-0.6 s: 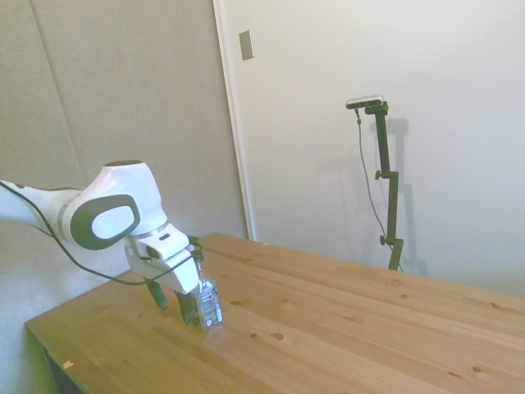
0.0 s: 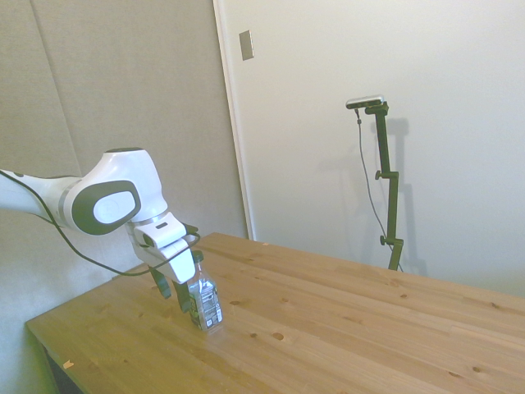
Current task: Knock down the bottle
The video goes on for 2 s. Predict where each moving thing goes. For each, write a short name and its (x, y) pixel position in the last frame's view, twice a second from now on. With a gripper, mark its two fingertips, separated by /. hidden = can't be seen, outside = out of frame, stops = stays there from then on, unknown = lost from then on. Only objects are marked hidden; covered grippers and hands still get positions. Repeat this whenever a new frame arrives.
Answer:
clear plastic bottle with green cap: (203, 297) (203, 297) (203, 297) (218, 295) (232, 292)
gripper: (188, 309)/(170, 296) (179, 284)/(170, 276) (183, 275)/(180, 273) (193, 267)/(193, 267) (224, 255)/(224, 255)

